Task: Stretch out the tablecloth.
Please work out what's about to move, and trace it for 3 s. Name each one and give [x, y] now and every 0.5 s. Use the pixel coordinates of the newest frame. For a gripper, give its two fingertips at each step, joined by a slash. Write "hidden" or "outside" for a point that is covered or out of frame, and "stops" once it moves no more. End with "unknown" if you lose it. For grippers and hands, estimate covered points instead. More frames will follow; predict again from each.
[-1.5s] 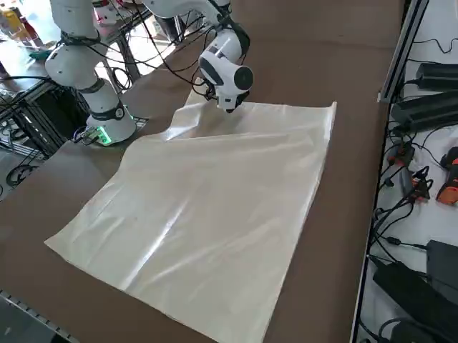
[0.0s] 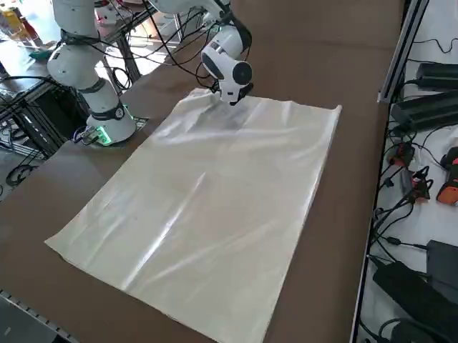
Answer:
gripper: [213, 85]/[223, 76] [223, 86]/[235, 73] [249, 99]/[261, 81] [265, 97]/[277, 77] [265, 82]/[279, 63] [247, 47]/[262, 32] [235, 59]/[250, 43]

